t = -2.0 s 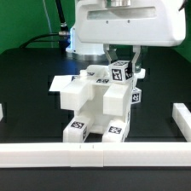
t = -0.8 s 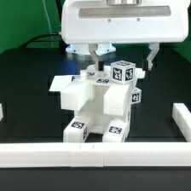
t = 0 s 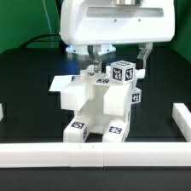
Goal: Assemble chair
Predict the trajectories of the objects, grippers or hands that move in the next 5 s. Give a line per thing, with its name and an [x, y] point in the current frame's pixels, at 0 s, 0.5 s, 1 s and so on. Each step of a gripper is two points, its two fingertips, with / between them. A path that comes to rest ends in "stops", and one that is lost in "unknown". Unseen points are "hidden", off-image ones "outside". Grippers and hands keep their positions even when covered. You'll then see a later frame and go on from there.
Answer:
gripper: [104, 72]/[136, 69] [112, 71]/[126, 70] [112, 71]/[128, 70] [114, 71]/[131, 71] [119, 70]/[134, 71] [109, 70]/[145, 71] [108, 70]/[146, 69] [106, 71]/[141, 69] [114, 71]/[130, 69] [114, 70]/[130, 70] [116, 69]/[132, 70]

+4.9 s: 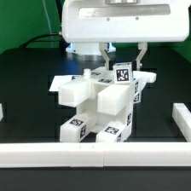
gripper: [115, 70]/[131, 70] [117, 69]/[133, 70] [105, 69]/[141, 71] [108, 68]/[146, 69] [106, 69]/[144, 69] [107, 70]/[138, 68] [109, 70]/[140, 67] [111, 70]/[141, 66] [108, 71]/[139, 67] [117, 71]/[131, 69] [116, 70]/[132, 70]

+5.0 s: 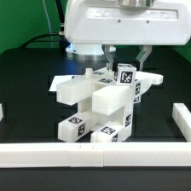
white chair assembly: [104, 101] [104, 100] [105, 100] [110, 100] [111, 100] [110, 101] stops
gripper: [116, 70]/[132, 70] [115, 69]/[132, 71] [117, 68]/[133, 71] [122, 70]/[135, 73] [127, 70]/[135, 73] [120, 69]/[139, 75] [113, 70]/[146, 74] [108, 72]/[147, 73] [107, 74]/[146, 73] [118, 74]/[135, 73] [116, 73]/[134, 74]

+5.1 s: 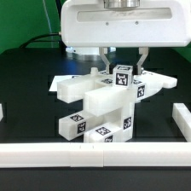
white chair assembly: [108, 100] [108, 101] [113, 99] [116, 98] stops
gripper: [116, 73]/[133, 74] [118, 73]/[133, 75] [121, 73]/[132, 75] [120, 72]/[135, 77] [118, 69]/[142, 74] [118, 57]/[142, 60] [115, 59]/[148, 60] [113, 61]/[149, 59] [112, 48]/[146, 45] [108, 53]/[141, 50] [101, 60]/[131, 58]

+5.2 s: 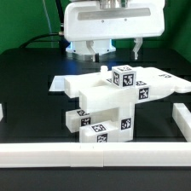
white chair assembly: [116, 98] [116, 98] [121, 101] stops
white tagged cube nut: [124, 77] [124, 77] [118, 79] stops
gripper: [99, 63]/[129, 61] [100, 73]/[131, 72] [109, 75]/[142, 74] [107, 65]/[140, 64] [110, 65]/[141, 63] [112, 65]/[143, 63] [119, 68]/[149, 65] [122, 75]/[150, 72] [121, 78]/[148, 75] [120, 80]/[147, 77] [120, 86]/[146, 83]

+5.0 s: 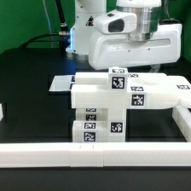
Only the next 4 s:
white tagged cube nut: hidden hidden hidden hidden hidden hidden hidden [119, 62] [113, 59]
gripper: [120, 86]/[146, 83] [116, 89]/[142, 86] [115, 94]/[141, 92] [114, 96]/[140, 93] [118, 96]/[135, 95] [120, 96]/[132, 95] [116, 85]/[128, 84] [113, 66]/[126, 65] [103, 56]/[117, 54]

